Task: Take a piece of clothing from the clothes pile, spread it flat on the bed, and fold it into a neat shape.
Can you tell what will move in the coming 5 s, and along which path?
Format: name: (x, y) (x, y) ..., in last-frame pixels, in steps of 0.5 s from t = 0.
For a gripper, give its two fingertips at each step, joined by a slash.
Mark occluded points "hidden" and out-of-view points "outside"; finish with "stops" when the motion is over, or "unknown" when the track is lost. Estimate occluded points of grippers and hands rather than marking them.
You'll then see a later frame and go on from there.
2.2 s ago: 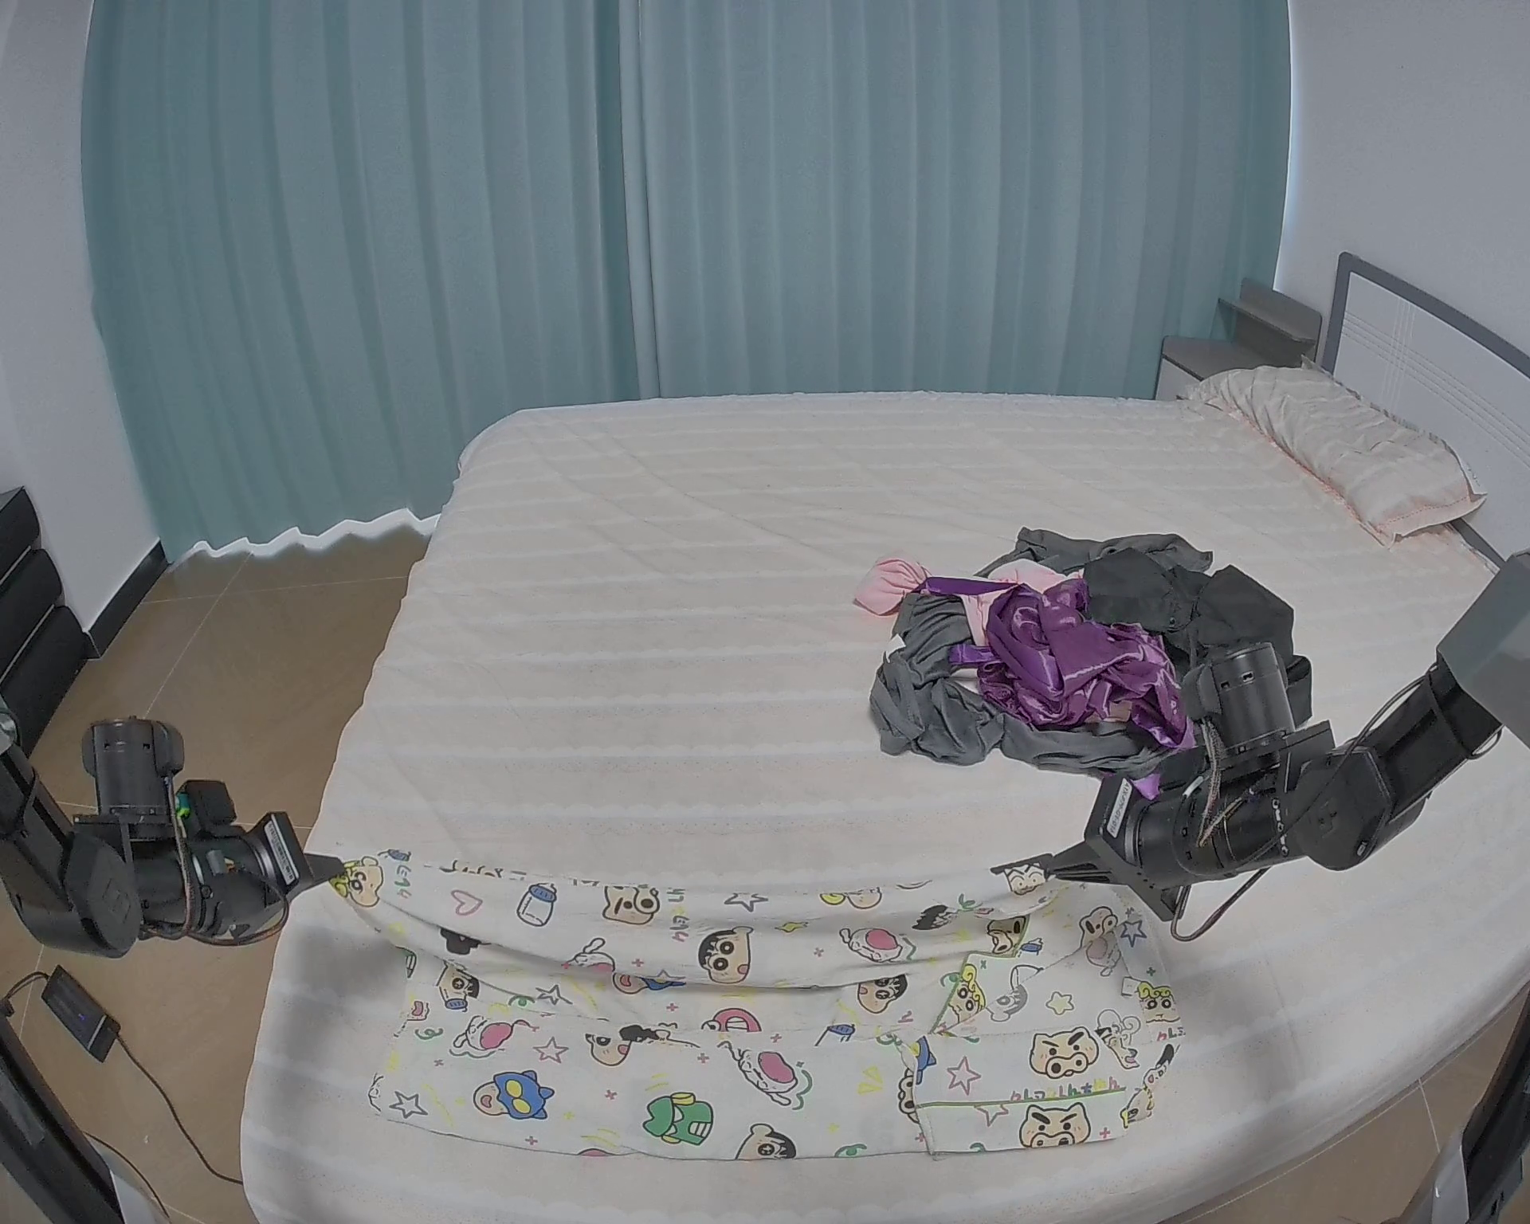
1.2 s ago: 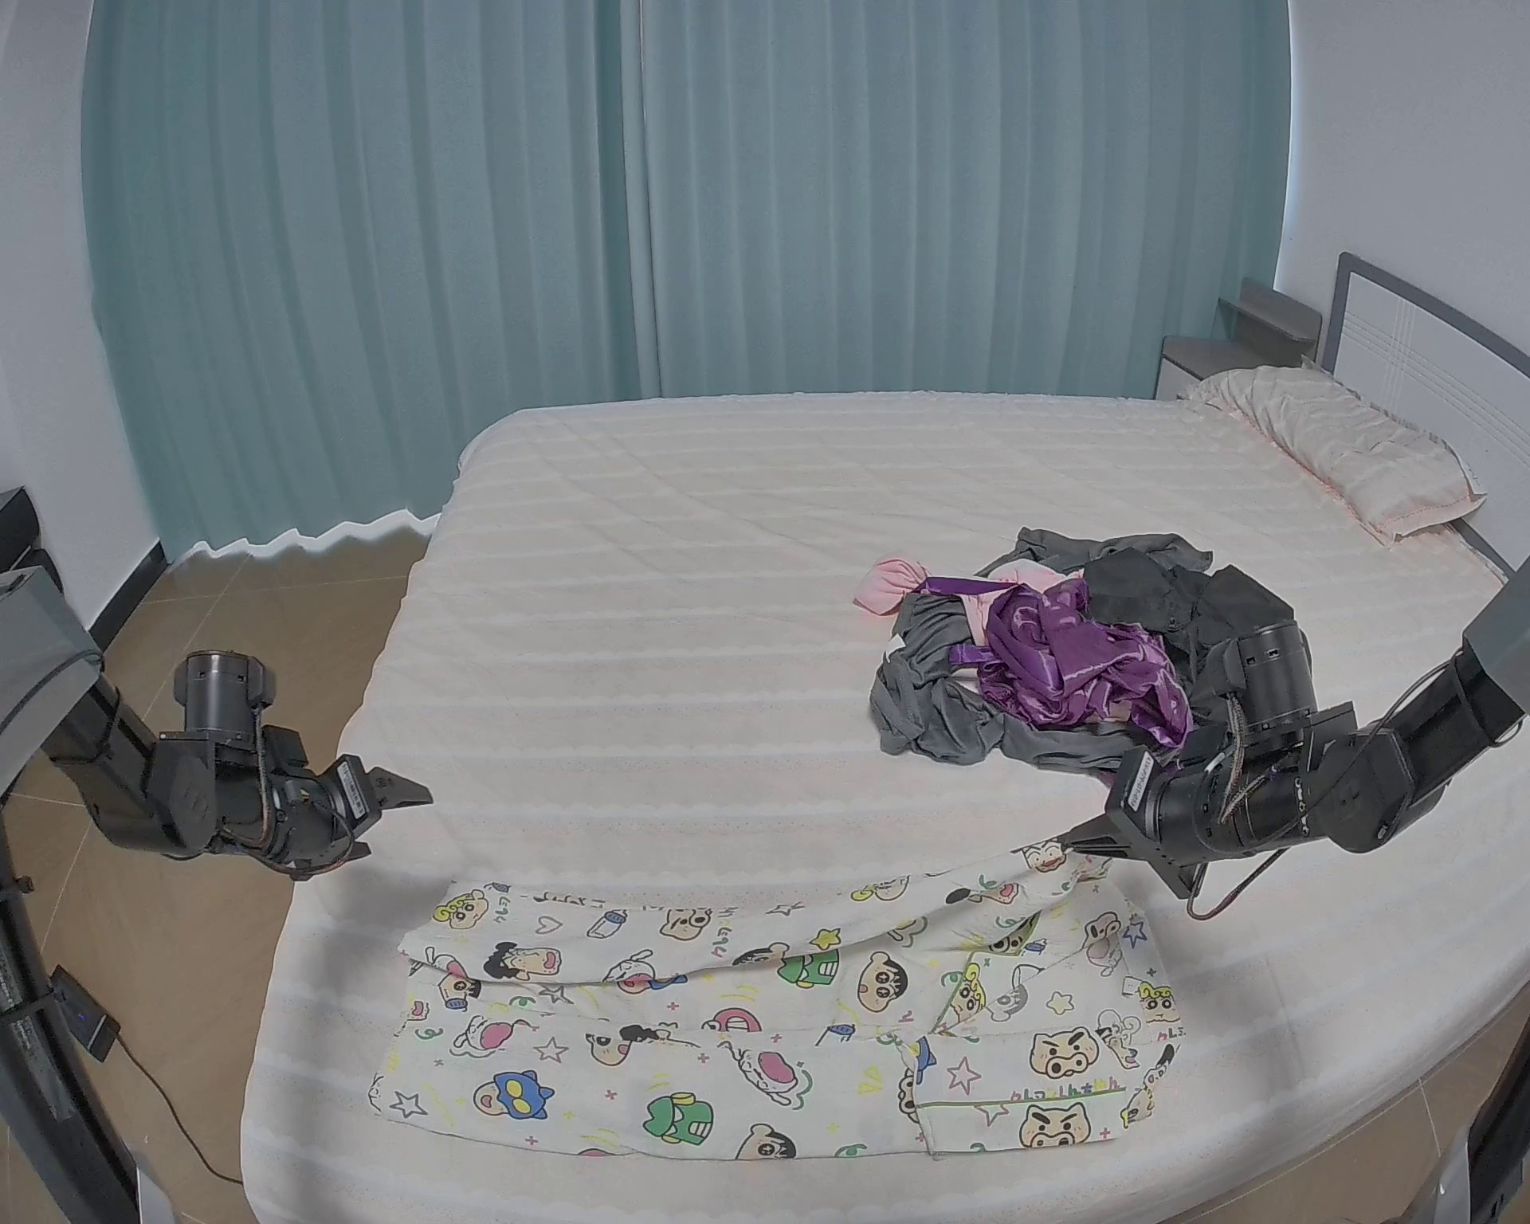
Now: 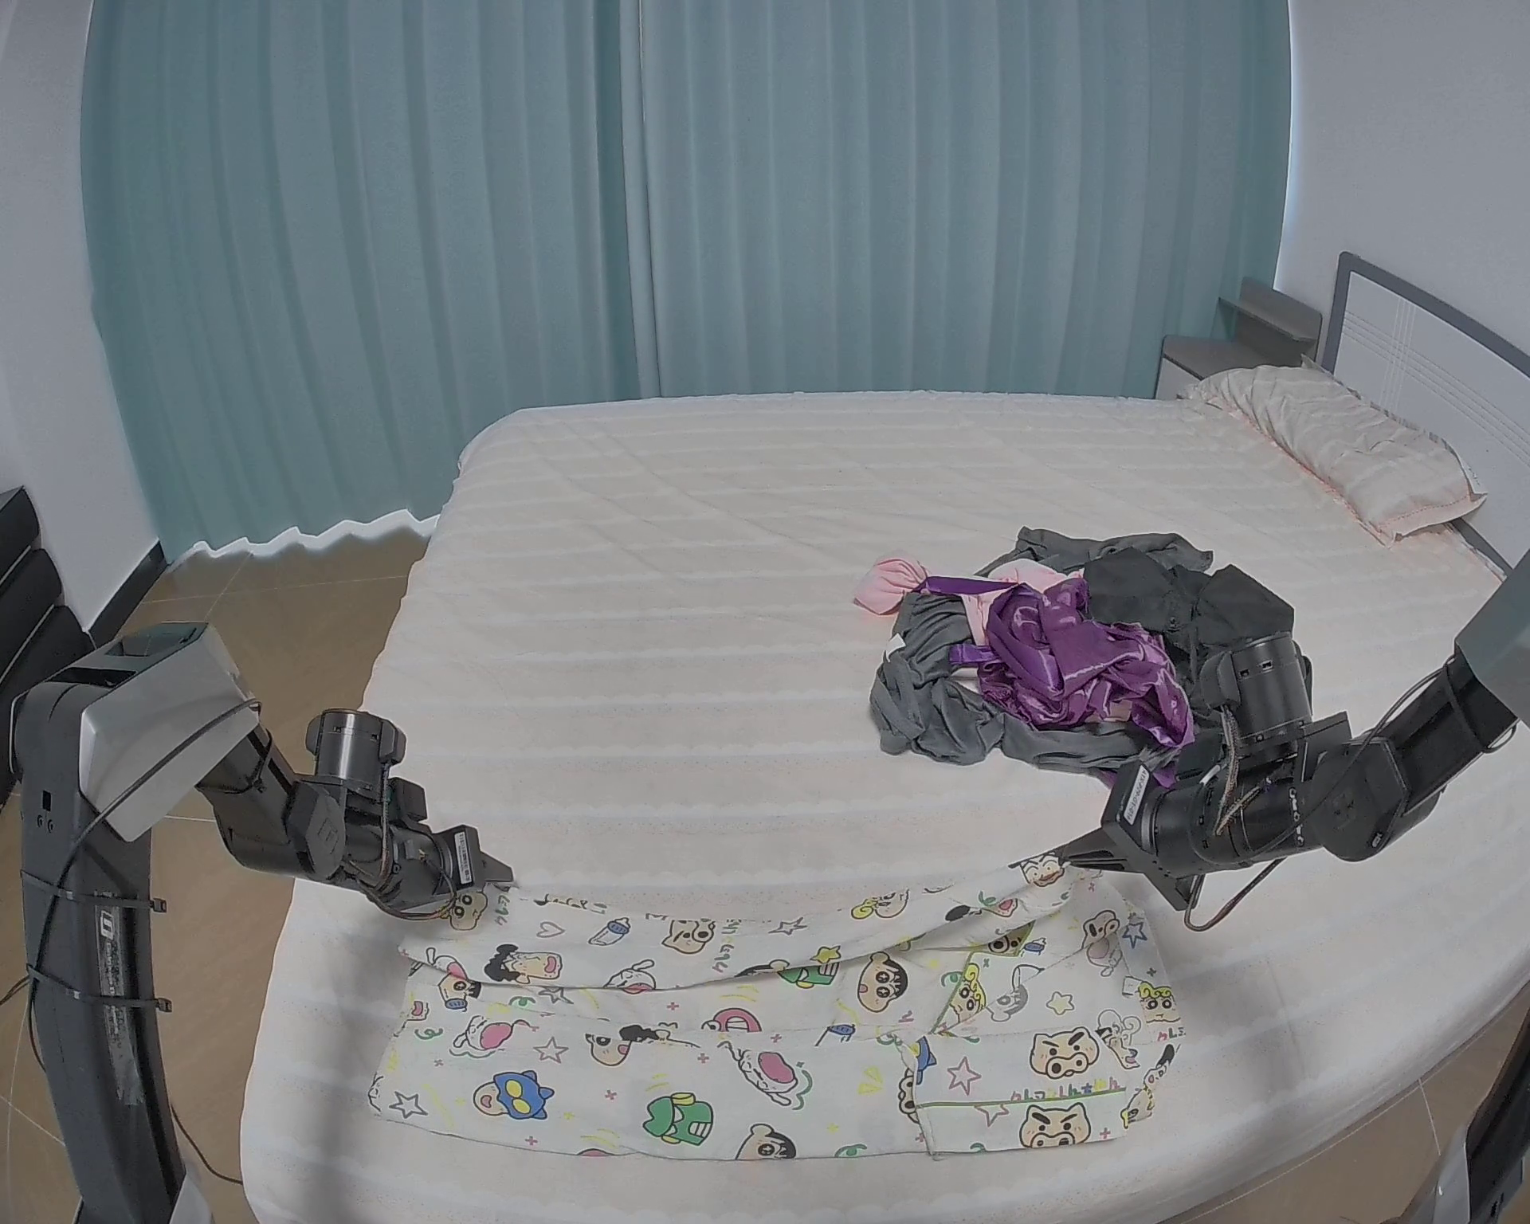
white cartoon-print garment: (784, 1016) (778, 1010) (766, 990) (762, 987) (772, 1018) (784, 1038) stops
robot's left gripper: (467, 887)/(510, 875) (464, 864)/(468, 863) (437, 783)/(441, 782) (421, 777)/(425, 776) (412, 854)/(416, 853) (406, 934)/(411, 933) (411, 972)/(415, 972) (383, 979)/(460, 972) (329, 949)/(407, 914) (301, 944)/(331, 851) (298, 960)/(319, 859)
robot's right gripper: (1066, 853)/(1069, 857) (1066, 852)/(1069, 855) (1063, 817)/(1066, 820) (1065, 822)/(1068, 825) (1078, 889)/(1081, 891) (1093, 966)/(1097, 967) (1083, 995)/(1088, 996) (1034, 1019)/(1119, 1019) (1063, 977)/(1165, 991) (1043, 916)/(1132, 944) (1052, 957)/(1131, 974)

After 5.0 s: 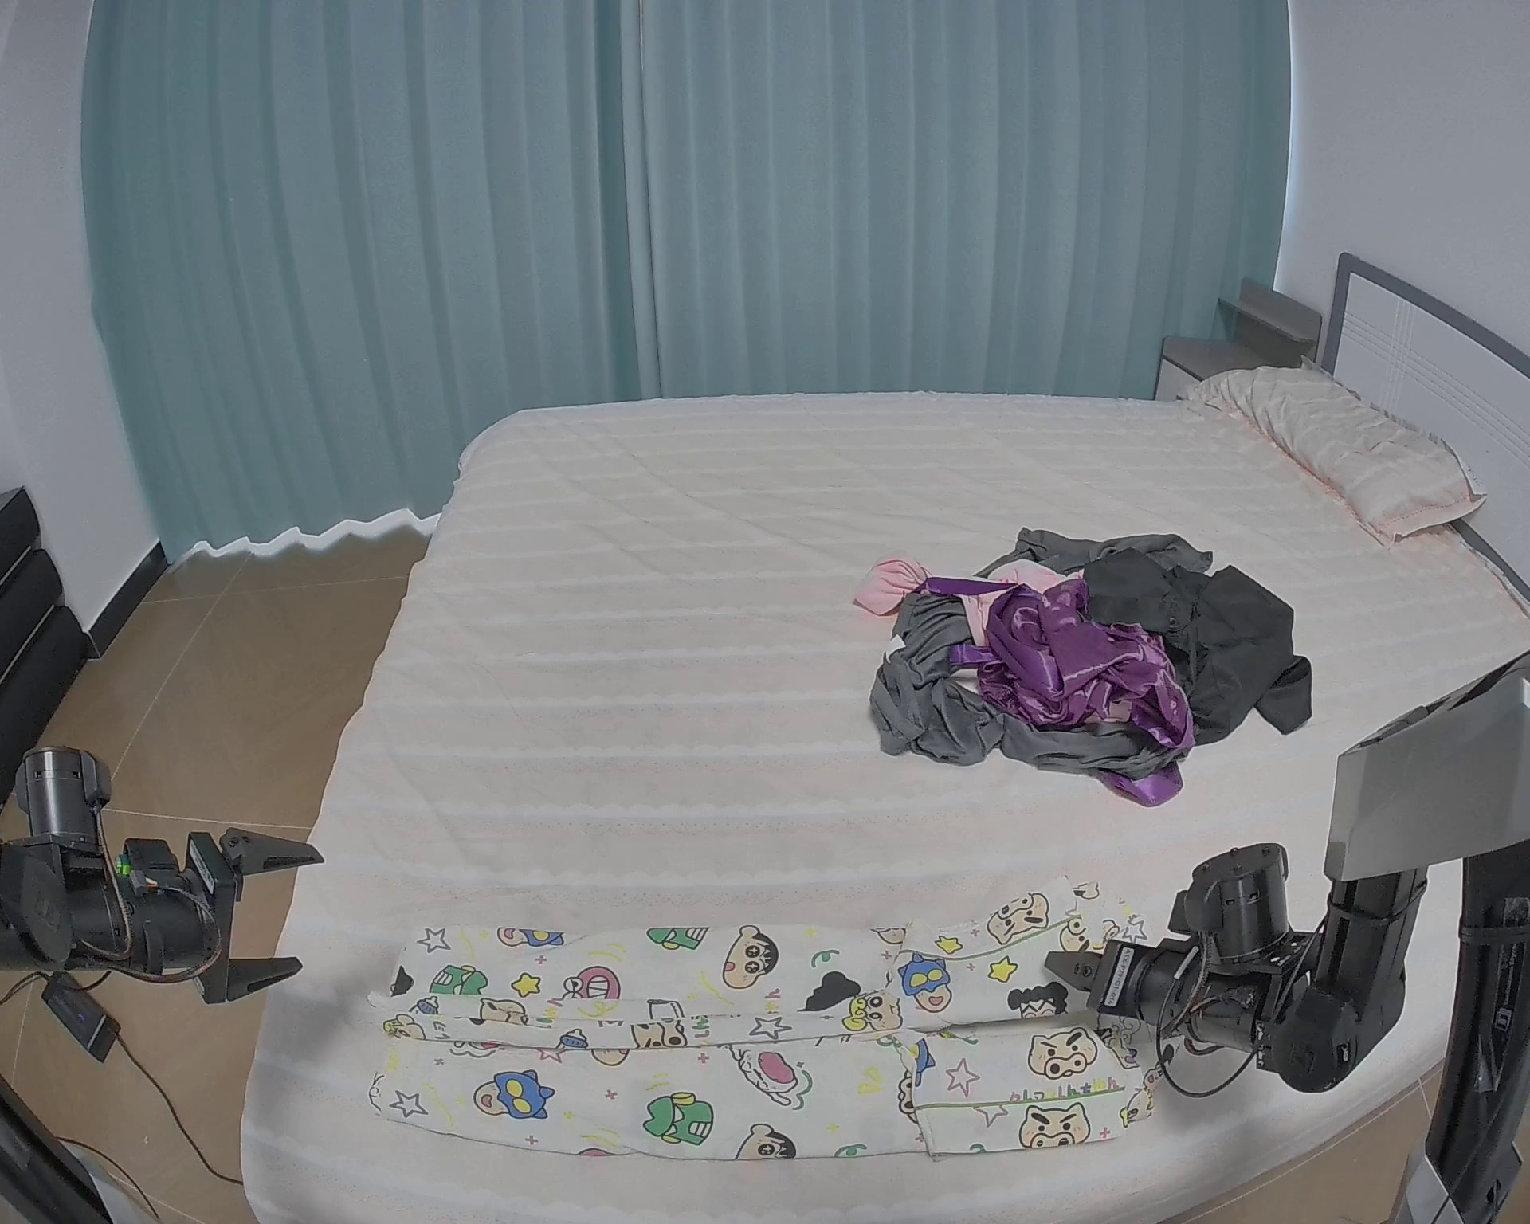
robot's left gripper: (298, 960)/(319, 859) (305, 976)/(326, 876) (308, 979)/(329, 880) stops
robot's right gripper: (1052, 957)/(1131, 974) (1108, 977)/(1111, 977) (1076, 968)/(1143, 980) (1063, 961)/(1148, 971) (1085, 946)/(1164, 969) (1057, 955)/(1076, 959) (1094, 1001)/(1098, 1001) (1071, 980)/(1157, 990) (1022, 893)/(1111, 903) (967, 895)/(1059, 902) (936, 949)/(1031, 945)

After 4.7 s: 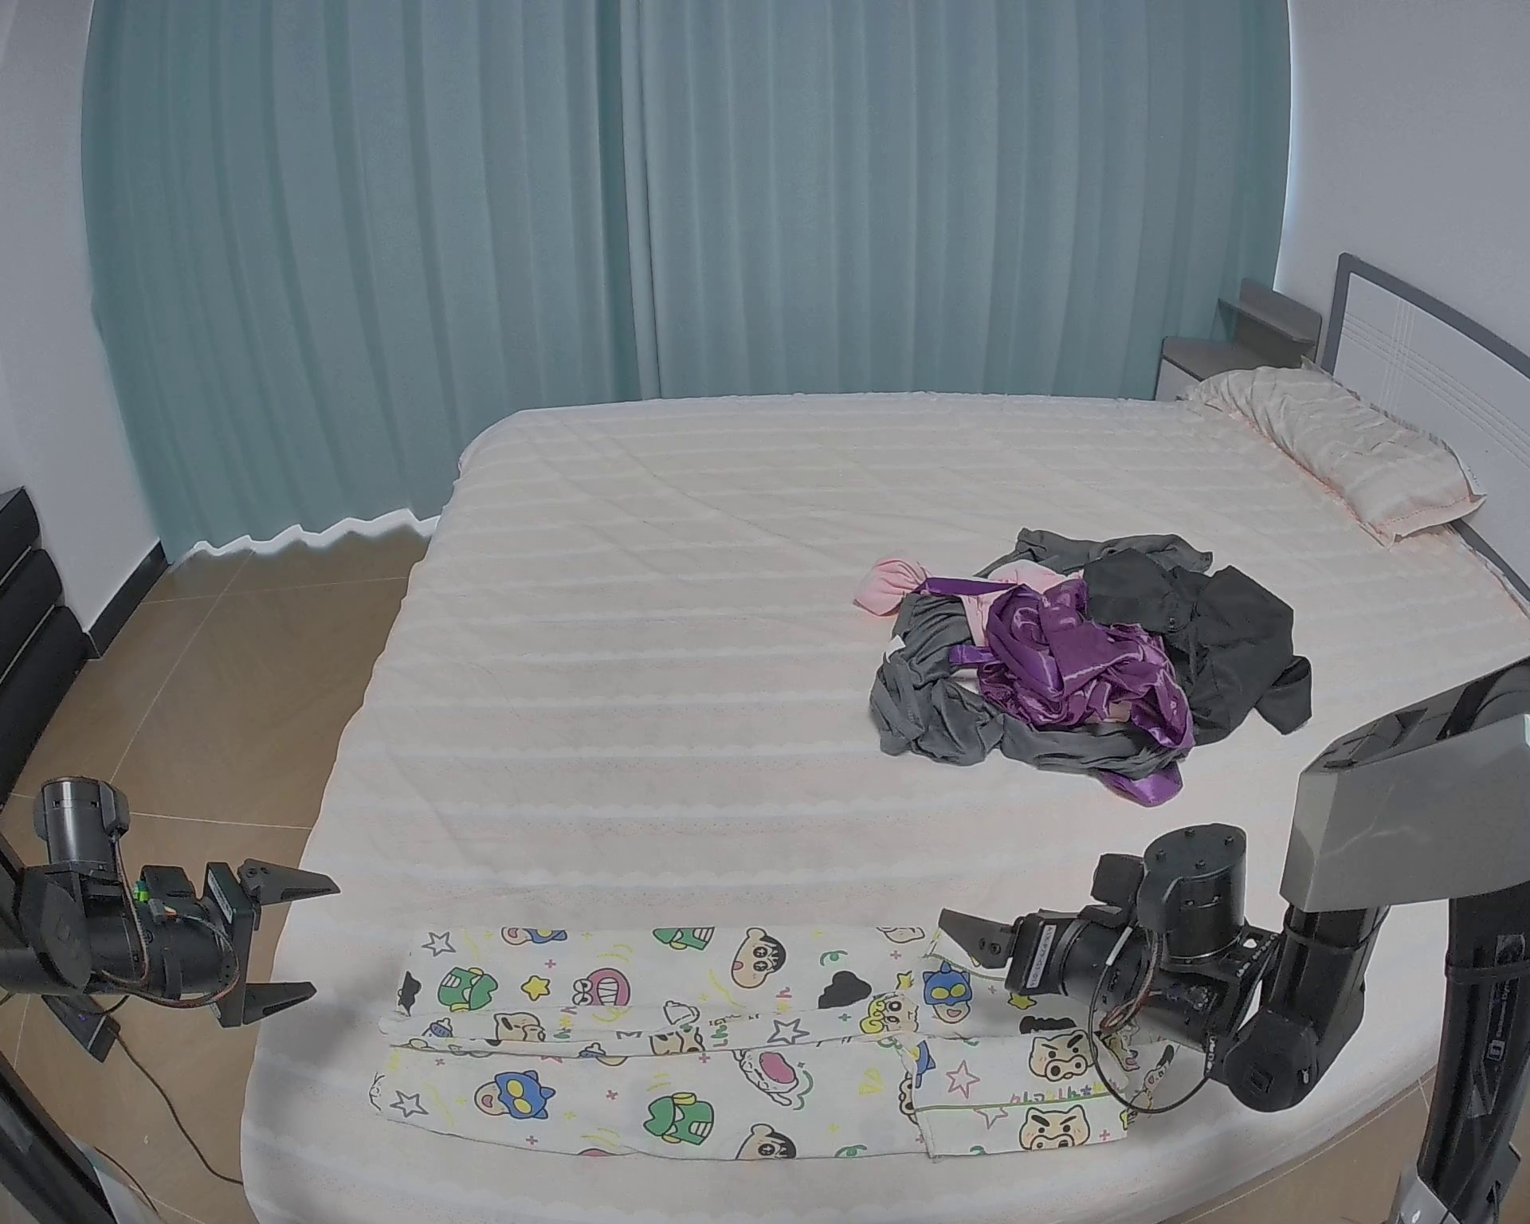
robot's left gripper: (313, 985)/(335, 889) (313, 985)/(335, 889) (314, 984)/(336, 888) (318, 994)/(361, 911) (372, 1049)/(440, 975) (386, 1063)/(459, 982) (408, 1058)/(489, 988) (423, 1046)/(472, 1003) (433, 1008)/(436, 1004) (433, 962)/(436, 958) (433, 948)/(437, 944)
robot's right gripper: (949, 912)/(1042, 914) (962, 946)/(1055, 942) (988, 929)/(1075, 931) (1028, 909)/(1109, 931) (1030, 917)/(1112, 938) (1030, 919)/(1112, 939) (1030, 922)/(1112, 942) (1030, 923)/(1112, 943) (1020, 931)/(1104, 950) (1003, 891)/(1087, 912) (979, 938)/(1079, 949)

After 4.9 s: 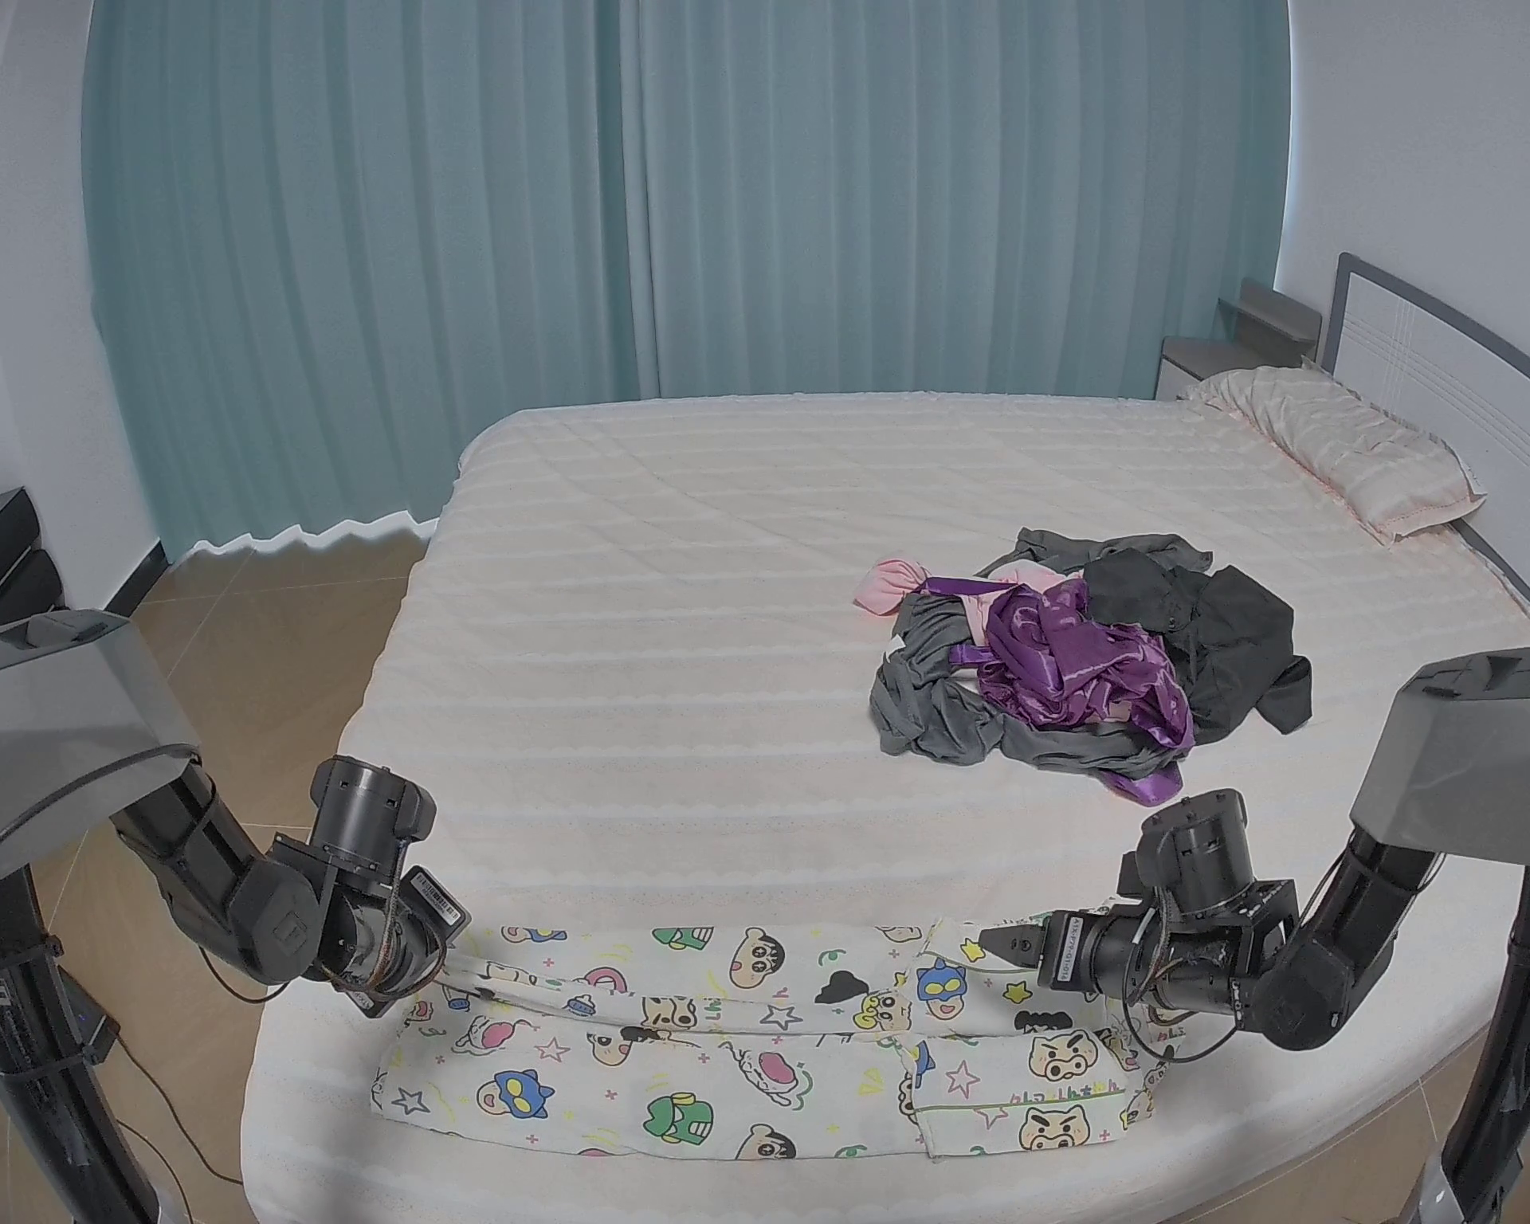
robot's left gripper: (433, 949)/(437, 945) (433, 946)/(436, 942) (433, 944)/(436, 940) (436, 916)/(440, 912) (438, 880)/(442, 876) (444, 829)/(448, 825) (448, 817)/(452, 813) (421, 912)/(425, 910) (426, 983)/(431, 981) (363, 1002)/(459, 961) (304, 974)/(393, 928)
robot's right gripper: (987, 935)/(1084, 948) (957, 941)/(1066, 937) (968, 988)/(1076, 979) (968, 979)/(1076, 972) (958, 973)/(1066, 966) (956, 975)/(1063, 968) (954, 972)/(1062, 967) (952, 971)/(1060, 968) (952, 970)/(1060, 968) (953, 966)/(1061, 967) (974, 939)/(1085, 947)

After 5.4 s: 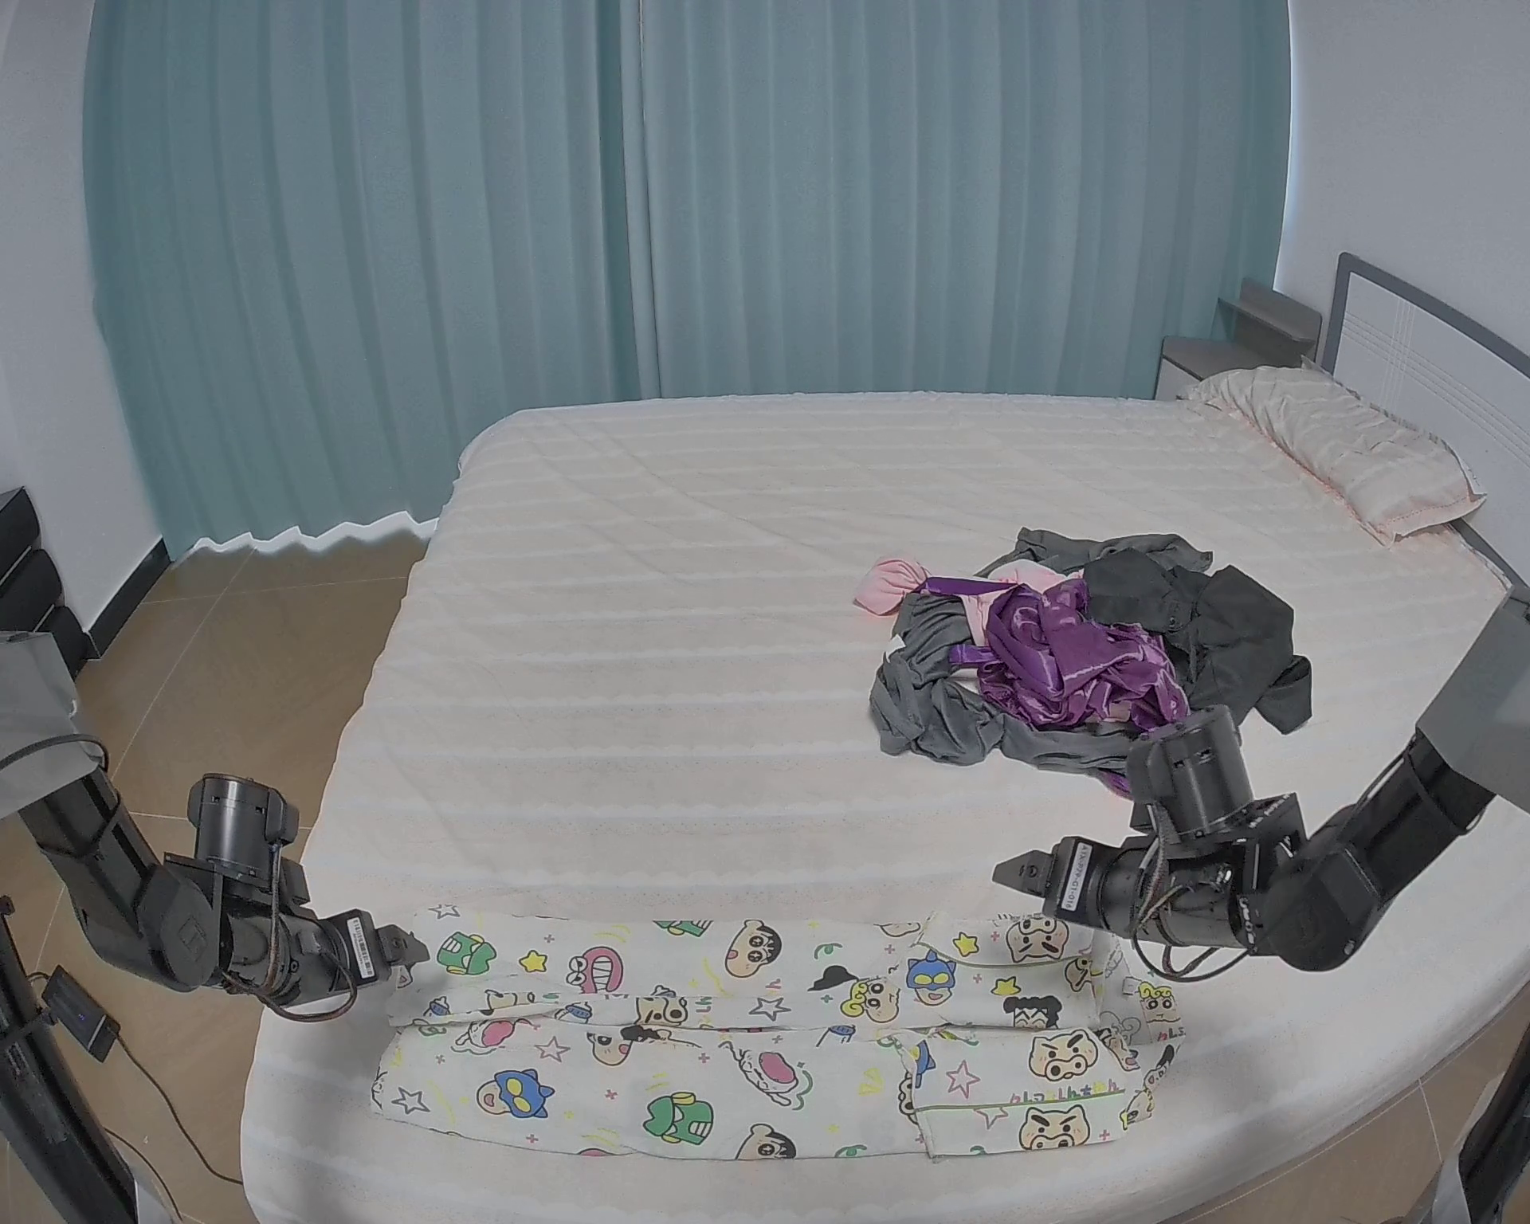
white cartoon-print garment: (779, 1033) (779, 1033) (778, 1033) (764, 1033) (708, 1031) (653, 1027) (642, 1024) (631, 1021) (676, 1041) (696, 1047) (696, 1046)
robot's left gripper: (329, 981)/(422, 954) (377, 1013)/(475, 1010) (418, 1029)/(466, 1030) (414, 1008)/(420, 1008) (343, 978)/(349, 976) (212, 916)/(215, 913) (202, 870)/(206, 867) (399, 883)/(406, 881) (695, 979)/(704, 977) (780, 975)/(790, 973) (722, 1021)/(860, 985)
robot's right gripper: (1001, 874)/(1104, 903) (1043, 869)/(1136, 902) (1036, 888)/(1131, 918) (1035, 892)/(1131, 920) (1035, 894)/(1131, 923) (1037, 889)/(1132, 919) (1053, 861)/(1144, 895) (1056, 859)/(1148, 891) (1044, 871)/(1139, 899) (1032, 889)/(1129, 913) (1030, 897)/(1127, 921)

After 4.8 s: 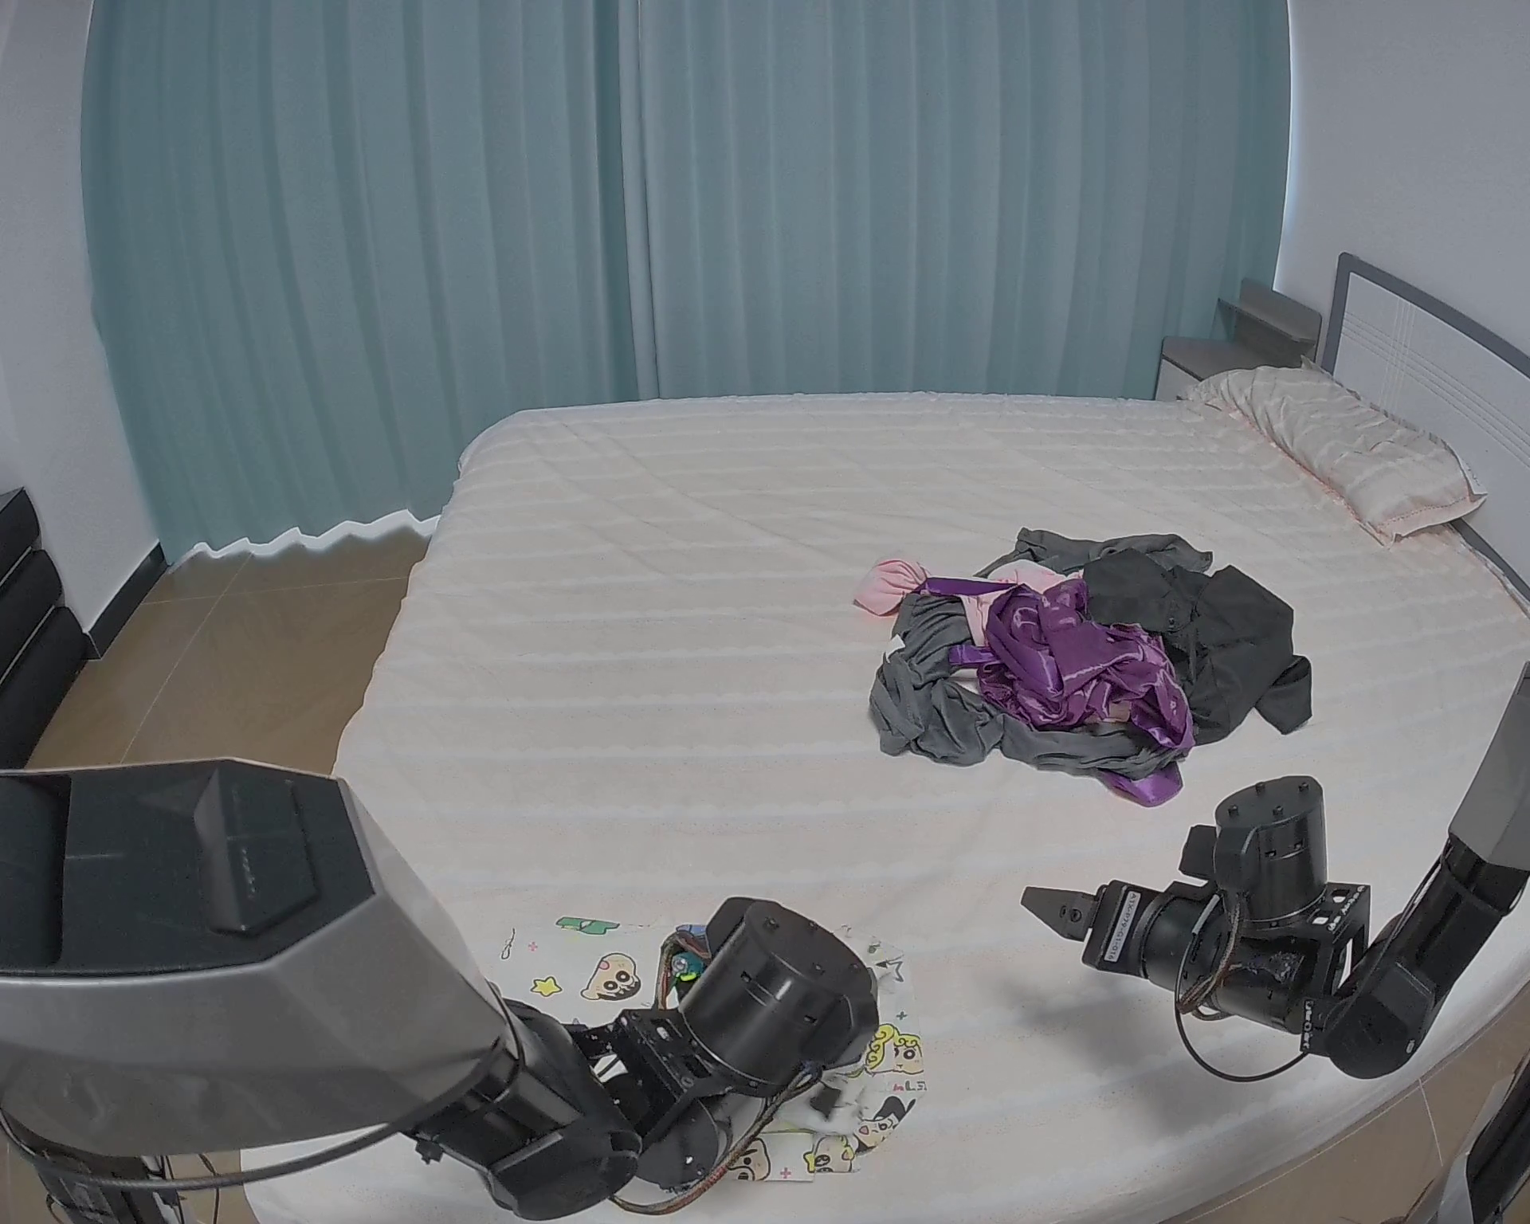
white cartoon-print garment: (696, 1047) (697, 1045) (698, 1045) (697, 1027) (695, 998) (694, 980) (696, 980) (696, 980) (697, 979) stops
robot's left gripper: (737, 1007)/(858, 974) (697, 1011)/(840, 968) (504, 1008)/(611, 932) (482, 1092)/(558, 1004) (468, 1103)/(538, 1013) stops
robot's right gripper: (1031, 894)/(1128, 917) (1029, 900)/(1126, 923) (970, 917)/(1067, 940) (848, 974)/(954, 988) (803, 1019)/(912, 1026) (821, 1040)/(839, 1041) (885, 1047)/(889, 1047) (846, 963)/(938, 966) (794, 876)/(899, 883) (860, 881)/(864, 881) (885, 876)/(889, 876)

